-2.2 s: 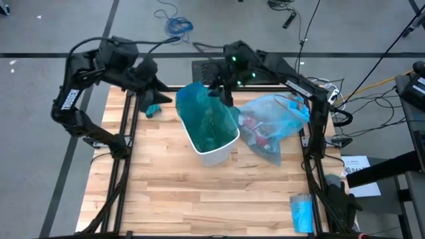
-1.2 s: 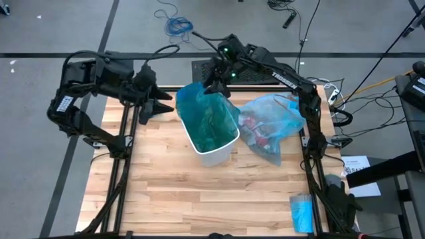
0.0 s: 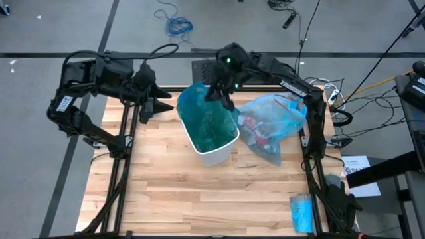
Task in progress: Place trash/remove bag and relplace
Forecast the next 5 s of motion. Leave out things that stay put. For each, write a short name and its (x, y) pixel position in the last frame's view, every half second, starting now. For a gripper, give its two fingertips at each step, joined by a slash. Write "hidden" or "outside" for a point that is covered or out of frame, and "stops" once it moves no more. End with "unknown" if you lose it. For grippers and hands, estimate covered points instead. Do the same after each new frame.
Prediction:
robot's left gripper: (171, 97)/(173, 107) (171, 97)/(174, 107) (172, 94)/(171, 108) (174, 97)/(176, 111) (176, 99)/(178, 112) (190, 107)/(194, 119) (177, 87)/(184, 95) (181, 77)/(188, 85) (181, 81)/(187, 88) (187, 85)/(191, 90) (188, 94)/(194, 101)
robot's right gripper: (205, 101)/(205, 99) (203, 93)/(201, 86) (201, 97)/(199, 90) (200, 99)/(199, 94) (205, 101)/(205, 101) (206, 123)/(206, 123) (212, 123)/(212, 123) (211, 128)/(211, 128) (210, 129)/(210, 129) (209, 128)/(209, 128) (208, 131)/(208, 131)

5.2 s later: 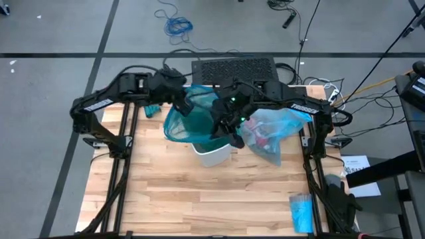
white plastic bin: (209, 127) (209, 127) (209, 127) (209, 127) (211, 122) (213, 117) (216, 114) stops
empty blue trash bag: (199, 119) (201, 120) (202, 121) (204, 121) (201, 119) (199, 117) (197, 116) (199, 114) (201, 112) (202, 109) (205, 109)
robot's left gripper: (185, 89)/(188, 92) (185, 92)/(185, 92) (189, 98)/(189, 98) (183, 93)/(183, 93) (182, 100)/(182, 100) (177, 101)/(177, 101) (175, 98)/(175, 98) (180, 88)/(180, 88) (185, 82)/(185, 82) (181, 78)/(182, 80) (185, 87)/(187, 89)
robot's right gripper: (211, 138)/(211, 138) (220, 146)/(220, 146) (220, 152)/(220, 152) (217, 158)/(217, 158) (208, 153)/(208, 153) (206, 147)/(206, 147) (203, 148)/(204, 147) (205, 149)/(206, 141) (215, 115)/(218, 106) (234, 81)/(238, 75) (232, 92)/(235, 87)

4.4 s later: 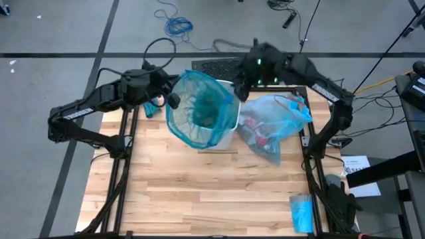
white plastic bin: (217, 115) (217, 115) (219, 115) (219, 115) (217, 116) (216, 118) (191, 123) (191, 130) (188, 129) stops
empty blue trash bag: (202, 110) (205, 109) (206, 110) (206, 111) (204, 112) (203, 113) (178, 120) (178, 130) (177, 120) (181, 118) (182, 118)
robot's left gripper: (179, 77)/(180, 78) (186, 84)/(188, 87) (179, 101)/(181, 104) (174, 107)/(175, 110) (173, 114)/(174, 117) (173, 117)/(174, 120) (171, 119)/(172, 122) (166, 118)/(167, 121) (165, 119)/(165, 122) (168, 123)/(168, 126) (173, 126)/(174, 130)
robot's right gripper: (230, 85)/(235, 79) (233, 90)/(236, 85) (231, 91)/(231, 91) (221, 94)/(221, 93) (234, 85)/(239, 80) (229, 92)/(232, 89) (209, 102)/(209, 102) (219, 116)/(219, 116) (212, 117)/(217, 113) (216, 116)/(220, 110) (220, 118)/(217, 110)

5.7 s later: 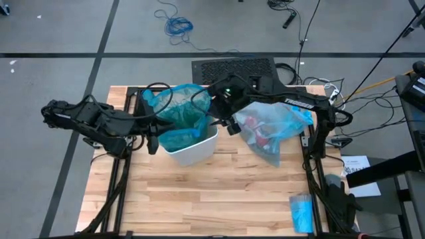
empty blue trash bag: (183, 119) (182, 119) (183, 119) (186, 119) (187, 120) (187, 120) (187, 120) (186, 121) (184, 126) stops
robot's left gripper: (173, 123)/(174, 126) (173, 123)/(174, 126) (173, 123)/(174, 126) (172, 120)/(174, 123) (172, 126)/(173, 130) (171, 123)/(172, 133) (171, 133)/(171, 133) (171, 139)/(171, 139) (174, 156)/(174, 156) (172, 159)/(172, 159) (176, 159)/(176, 159)
robot's right gripper: (210, 124)/(207, 116) (207, 123)/(203, 115) (205, 119)/(205, 119) (214, 132)/(214, 132) (213, 135)/(213, 135) (213, 135)/(213, 135) (214, 135)/(214, 135) (218, 137)/(218, 137) (220, 141)/(220, 141) (218, 144)/(218, 143) (222, 122)/(221, 115)

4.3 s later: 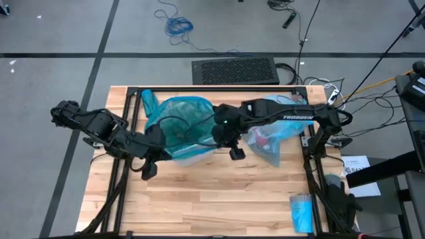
robot's left gripper: (171, 158)/(171, 158) (175, 160)/(175, 160) (177, 155)/(177, 155) (177, 155)/(177, 155) (177, 155)/(177, 155) (177, 156)/(177, 156) (176, 158)/(176, 158) (176, 154)/(176, 154) (177, 153)/(177, 153) (177, 153)/(177, 153) (176, 149)/(176, 149)
robot's right gripper: (217, 148)/(217, 148) (225, 141)/(224, 136) (214, 96)/(214, 92) (209, 98)/(208, 95) (204, 101)/(204, 98) (202, 98)/(202, 98) (200, 98)/(200, 98) (199, 93)/(199, 93) (199, 96)/(199, 96) (202, 87)/(202, 87) (204, 102)/(204, 102)

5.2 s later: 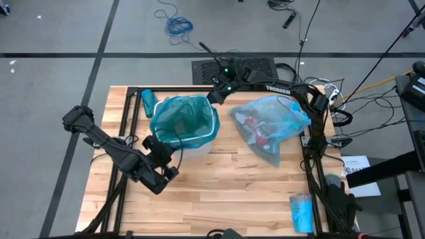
robot's left gripper: (175, 149)/(175, 149) (175, 148)/(175, 148) (173, 152)/(174, 153) (173, 153)/(175, 156) (174, 159)/(175, 161) (167, 128)/(169, 131) (151, 100)/(155, 103) (157, 102)/(160, 106) (158, 104)/(160, 105) (157, 98)/(157, 98) (151, 82)/(151, 82)
robot's right gripper: (202, 103)/(202, 103) (202, 103)/(202, 103) (202, 103)/(202, 102) (206, 94)/(206, 93) (209, 92)/(209, 91) (212, 100)/(211, 97) (212, 108)/(212, 105) (213, 109)/(212, 106) (213, 110)/(213, 107) (213, 128)/(213, 124) (220, 127)/(220, 125)

